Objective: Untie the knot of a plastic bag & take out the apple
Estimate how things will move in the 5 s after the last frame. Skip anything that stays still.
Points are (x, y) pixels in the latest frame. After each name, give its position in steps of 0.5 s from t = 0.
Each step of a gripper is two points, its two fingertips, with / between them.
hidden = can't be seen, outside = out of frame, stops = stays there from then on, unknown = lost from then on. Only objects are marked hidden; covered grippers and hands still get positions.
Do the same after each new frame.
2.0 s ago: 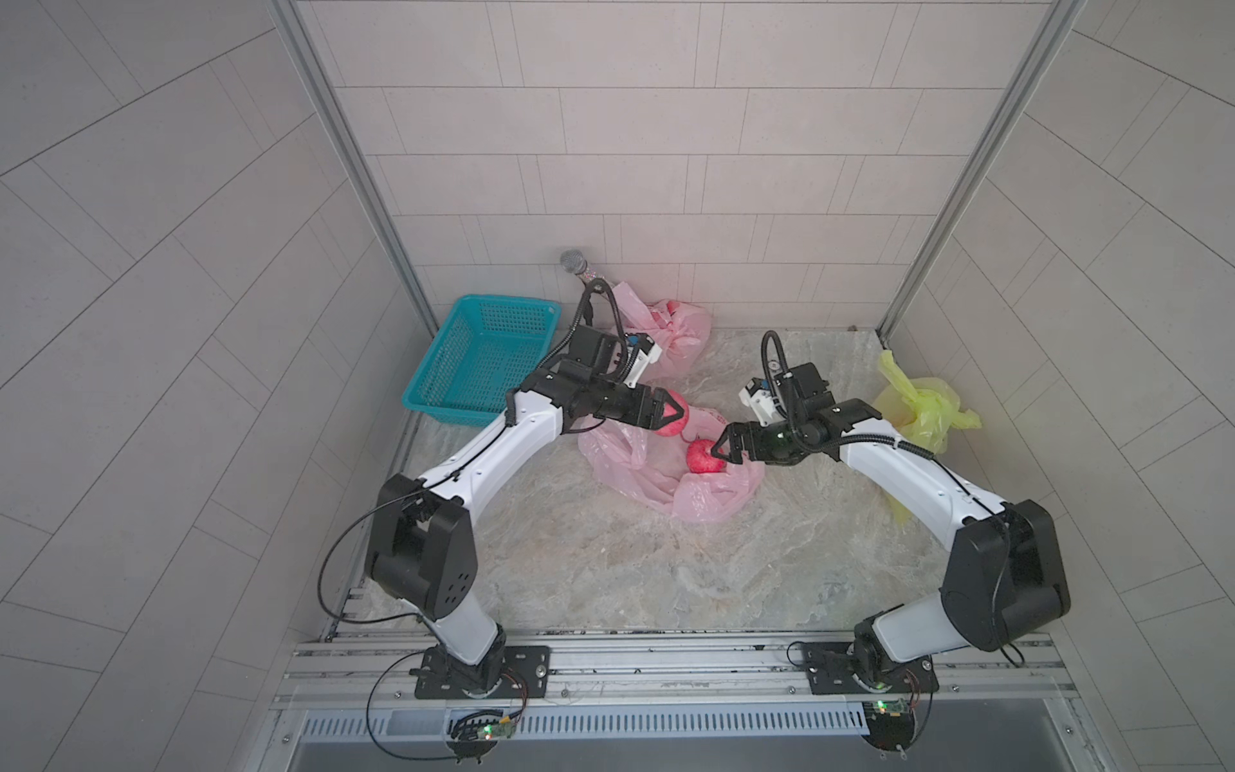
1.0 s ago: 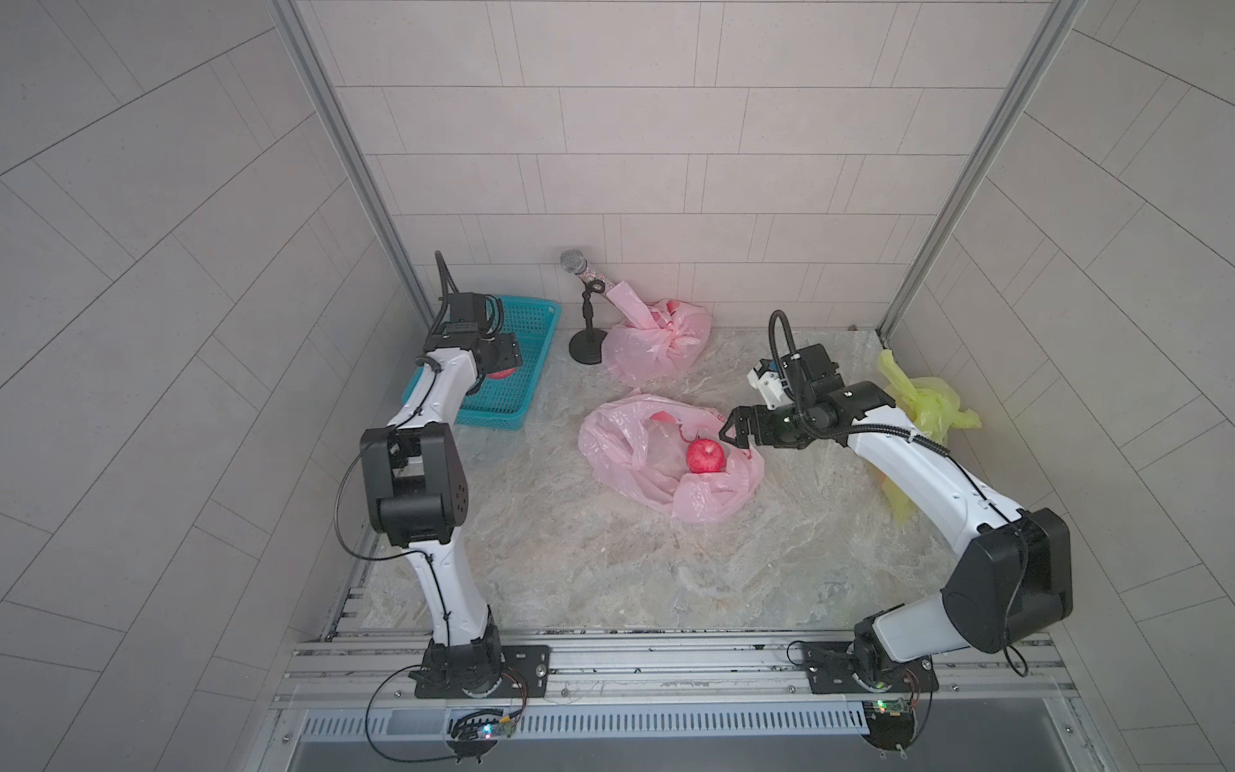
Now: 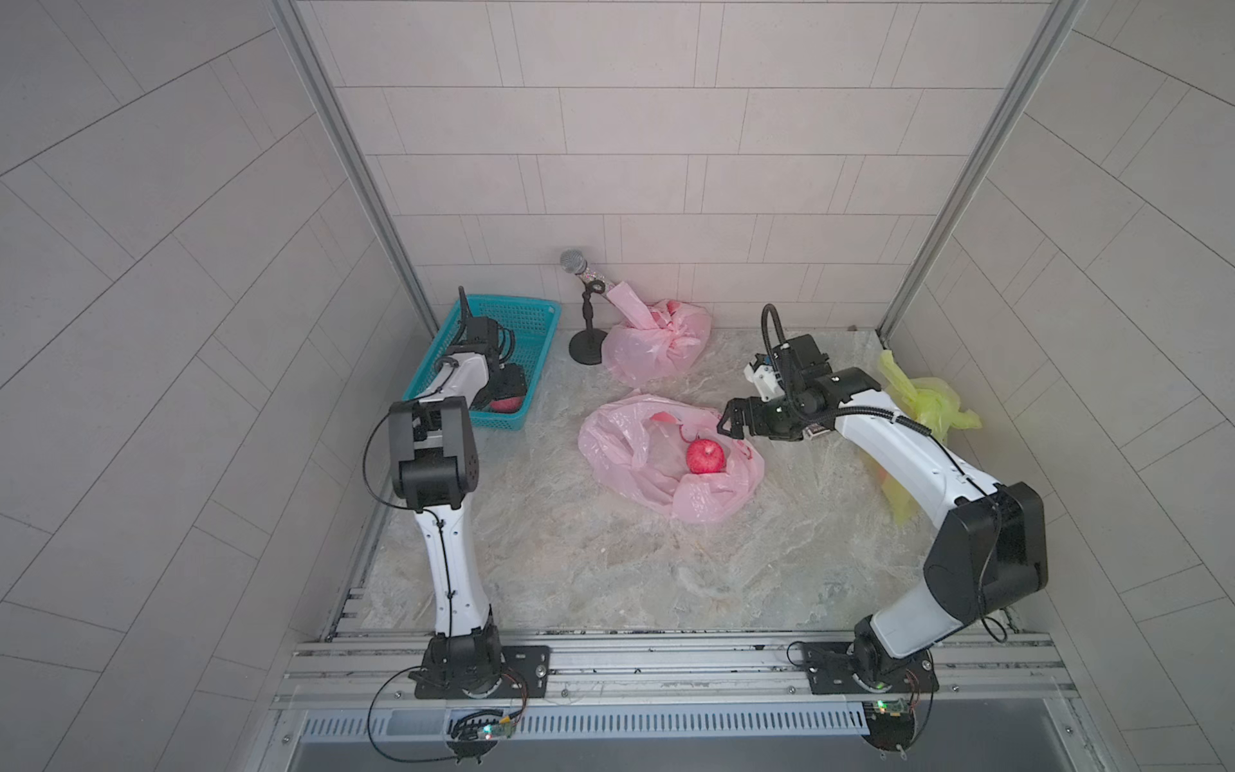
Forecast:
red apple: (706, 457) (706, 457) (706, 457) (706, 457) (706, 457) (706, 457) (706, 457) (706, 457) (706, 457) (707, 455) (676, 428)
left gripper: (523, 394)/(517, 378) (529, 403)/(525, 380) (532, 365)/(529, 343) (600, 394)/(606, 365) (642, 436)/(651, 404) (684, 478)/(695, 443) (704, 480)/(716, 447) (713, 478)/(724, 449) (716, 474)/(724, 450) (717, 471)/(725, 449) (687, 444)/(693, 423)
right gripper: (718, 428)/(739, 438) (718, 428)/(739, 438) (717, 428)/(738, 438) (718, 432)/(741, 444) (724, 451)/(742, 461) (731, 470)/(743, 477) stops

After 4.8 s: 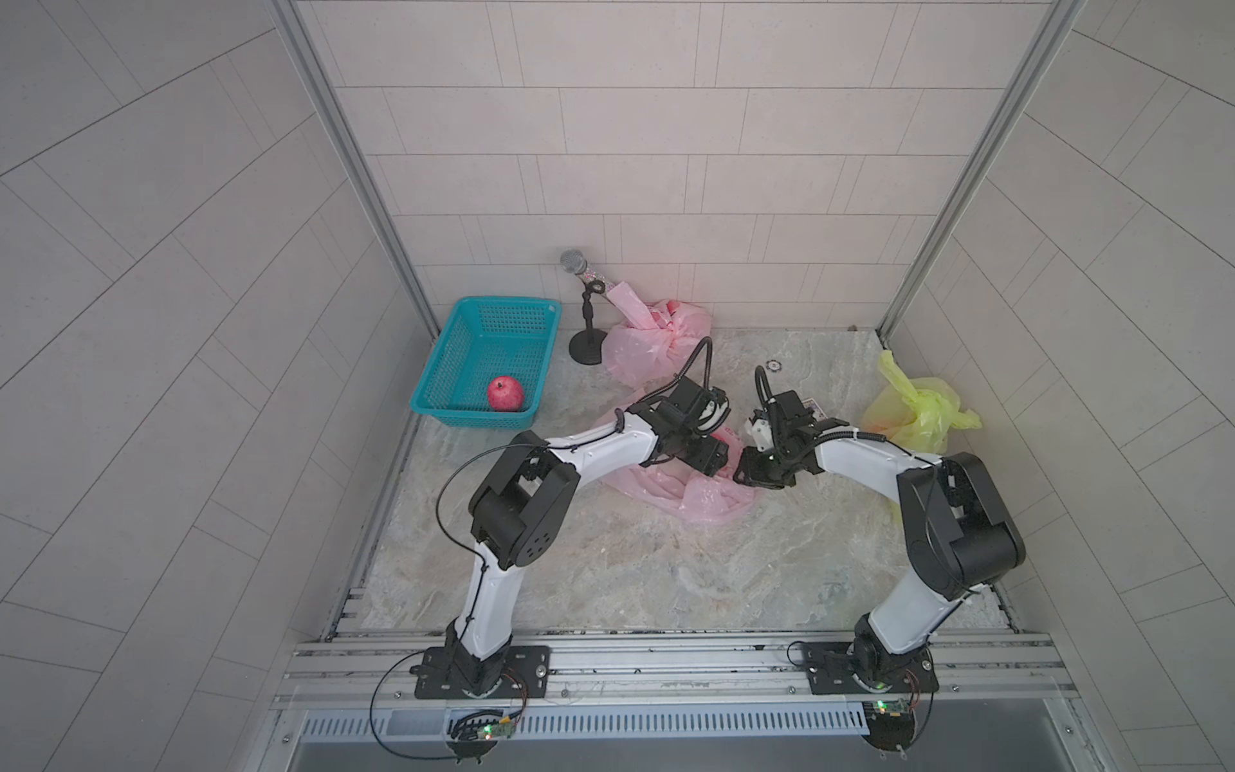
red apple: (708, 454) (640, 398) (563, 362) (500, 358) (476, 383) (481, 396) stops
pink plastic bag: (671, 459) (673, 459) (673, 459) (673, 459) (673, 459) (673, 459) (673, 459) (673, 459) (673, 459) (648, 467) (657, 480)
left gripper: (718, 469)/(726, 448) (651, 416)/(656, 394) (576, 375)/(576, 353) (518, 362)/(512, 343) (495, 380)/(487, 366) (498, 394)/(490, 378) (500, 394)/(492, 378) (505, 396)/(497, 373) (498, 352)/(492, 329) (612, 390)/(612, 370) (680, 434)/(686, 415)
right gripper: (733, 479)/(745, 484) (721, 471)/(738, 479) (716, 451)/(737, 462) (711, 426)/(734, 437) (700, 411)/(723, 420) (695, 409)/(718, 419) (693, 409)/(716, 419) (693, 409)/(716, 419) (695, 407)/(718, 415) (662, 445)/(682, 449) (699, 421)/(725, 433)

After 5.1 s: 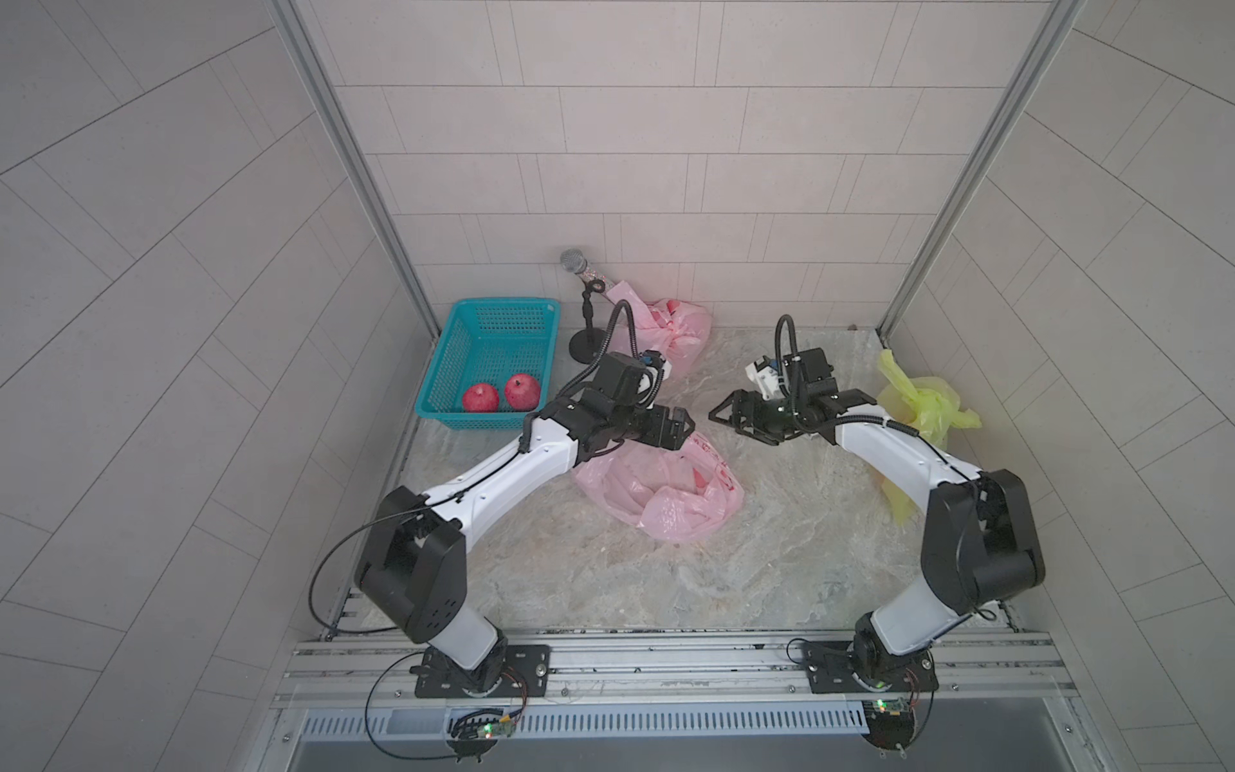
pink plastic bag: (660, 482) (654, 484) (588, 493) (525, 498) (524, 506) (486, 510) (449, 515) (428, 517) stops
left gripper: (687, 440)/(693, 421) (695, 461)/(697, 452) (582, 471)/(582, 461) (490, 464)/(486, 454) (517, 446)/(511, 432) (516, 446)/(509, 430) (514, 446)/(507, 428) (545, 423)/(537, 403) (654, 385)/(655, 359) (676, 369)/(682, 341) (663, 379)/(668, 365)
right gripper: (708, 415)/(735, 428) (754, 405)/(778, 427) (752, 411)/(778, 432) (750, 411)/(775, 432) (747, 413)/(772, 434) (743, 414)/(768, 435) (739, 415)/(764, 436) (736, 413)/(761, 433) (735, 411)/(760, 431) (749, 406)/(774, 425) (755, 408)/(780, 426)

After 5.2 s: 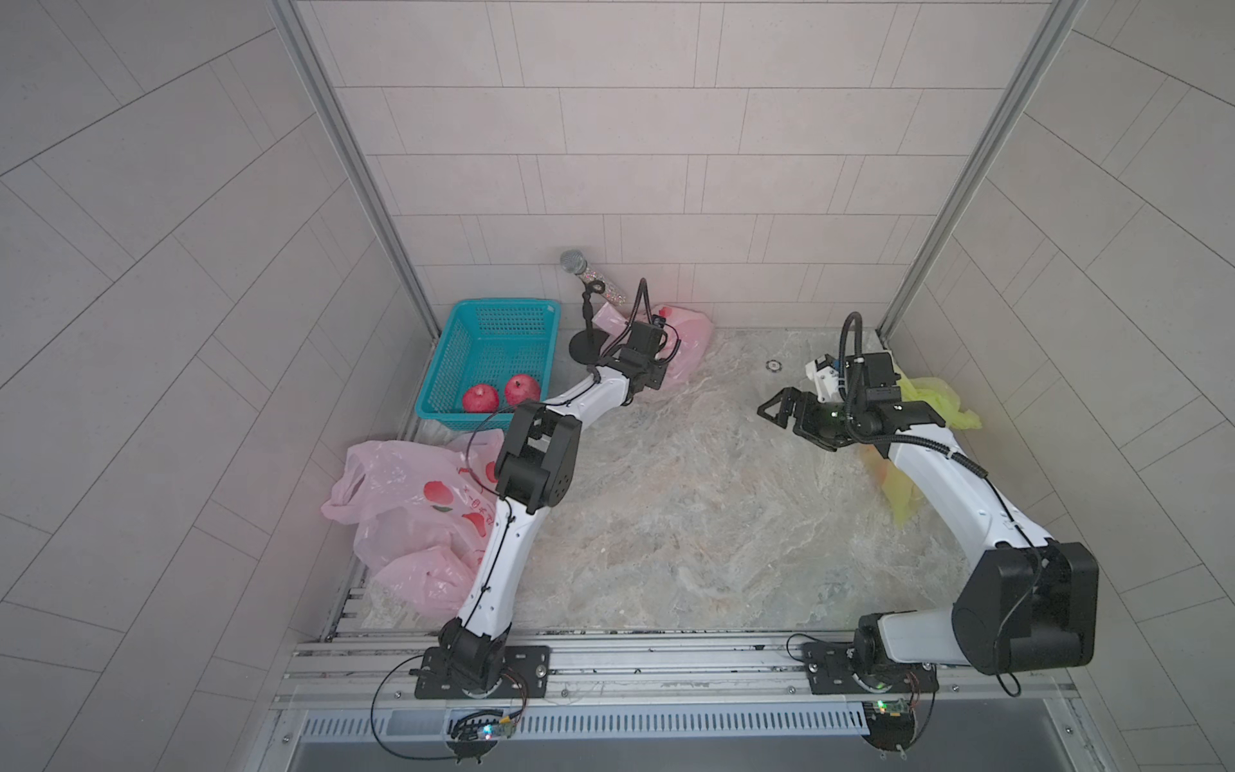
pink plastic bag: (658, 345) (668, 405) (679, 466) (683, 479) (683, 476) (680, 473) (684, 471) (687, 464) (683, 465) (677, 472) (675, 482)
left gripper: (658, 384)/(662, 374) (659, 439)/(661, 429) (663, 493)/(662, 483) (672, 498)/(669, 490) (680, 493)/(676, 485) (647, 493)/(643, 483) (636, 485)/(631, 476) (633, 476)/(628, 469) (641, 467)/(637, 459) (660, 454)/(656, 445) (666, 466)/(663, 458)
right gripper: (756, 409)/(782, 427) (729, 434)/(754, 450) (699, 460)/(724, 476) (689, 478)/(706, 488) (702, 477)/(710, 485) (723, 472)/(731, 480) (701, 457)/(714, 467) (710, 440)/(720, 448) (724, 442)/(730, 447) (714, 455)/(721, 459) (716, 457)/(724, 463)

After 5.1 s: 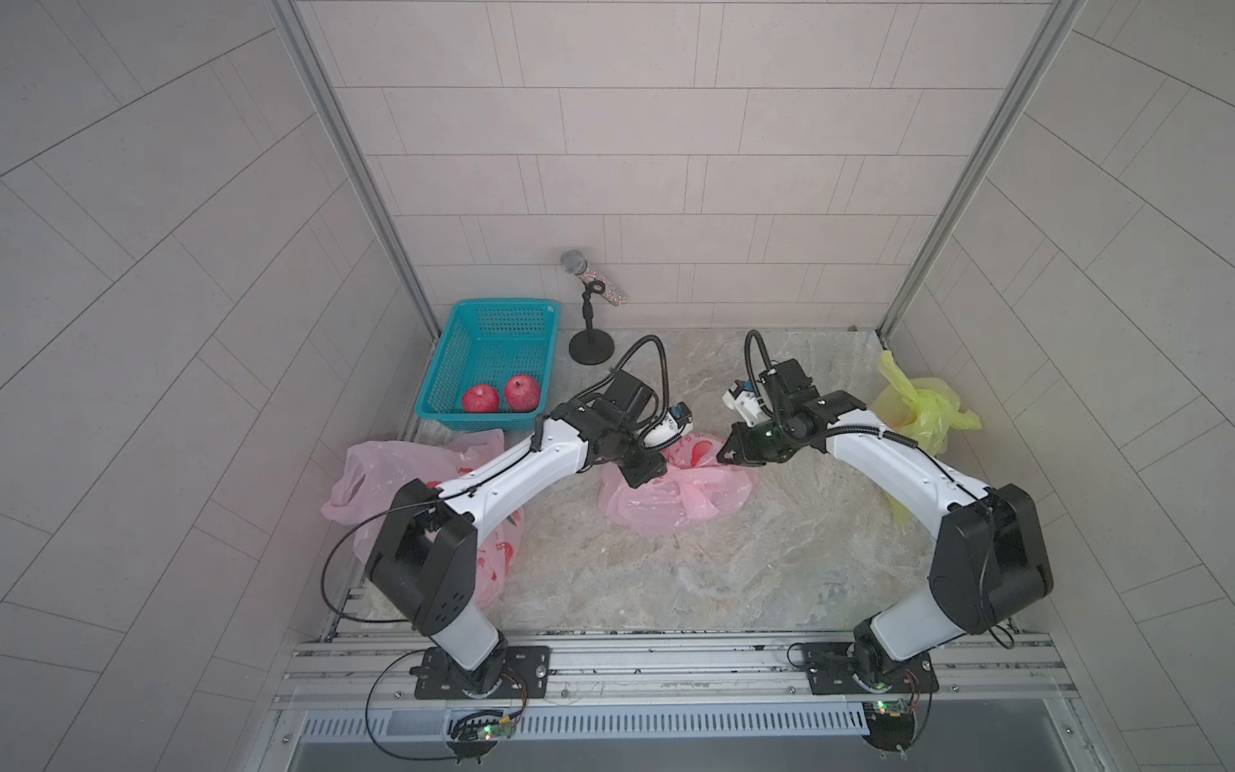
pink plastic bag: (675, 484) (673, 472) (671, 460) (672, 451) (677, 444) (684, 436) (690, 434) (691, 440) stops
left gripper: (664, 471)/(660, 463) (632, 449)/(631, 440) (617, 429)/(617, 420) (623, 416)/(623, 408) (634, 401)/(634, 393) (658, 376)/(656, 367) (666, 370)/(664, 360) (648, 395)/(647, 384) (646, 424)/(641, 413) (668, 440)/(662, 429) (668, 433)/(663, 426)
right gripper: (716, 457)/(724, 463) (721, 457)/(730, 463) (705, 447)/(722, 459) (687, 430)/(710, 450) (704, 435)/(721, 455) (706, 458)/(729, 478) (706, 474)/(732, 495) (702, 481)/(729, 500) (697, 488)/(725, 506) (691, 498)/(720, 514) (689, 496)/(718, 512)

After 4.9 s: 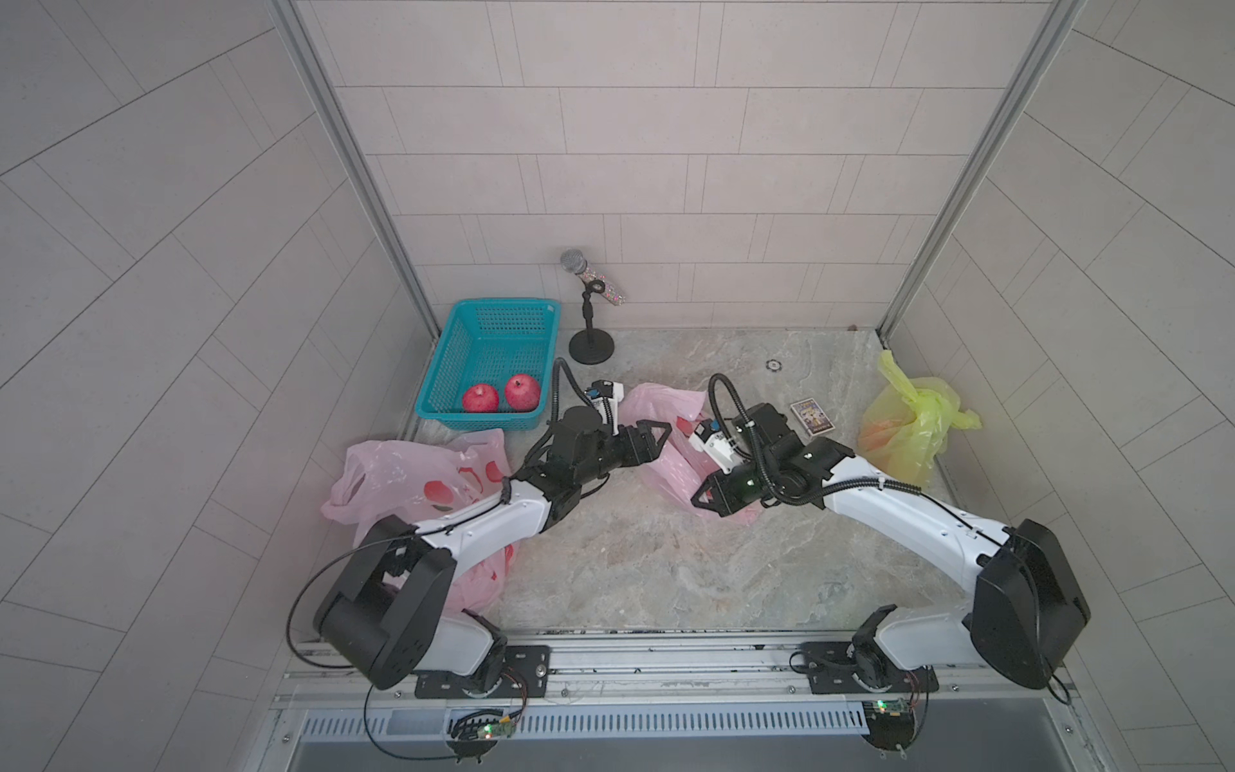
left gripper: (670, 430)/(664, 423) (664, 446)/(658, 438) (671, 444)/(668, 436) (642, 449)/(638, 441) (599, 454)/(595, 446) (595, 448)/(591, 440) (602, 434)/(597, 426) (609, 421)/(603, 411) (618, 422)/(624, 406) (645, 432)/(653, 415) (673, 442)/(683, 427)
right gripper: (691, 500)/(720, 515) (683, 482)/(712, 498) (677, 459)/(699, 477) (694, 443)/(708, 459) (721, 425)/(731, 439) (724, 431)/(738, 445) (725, 434)/(739, 447) (725, 436)/(741, 449) (714, 434)/(731, 453) (691, 443)/(710, 462) (668, 454)/(687, 471)

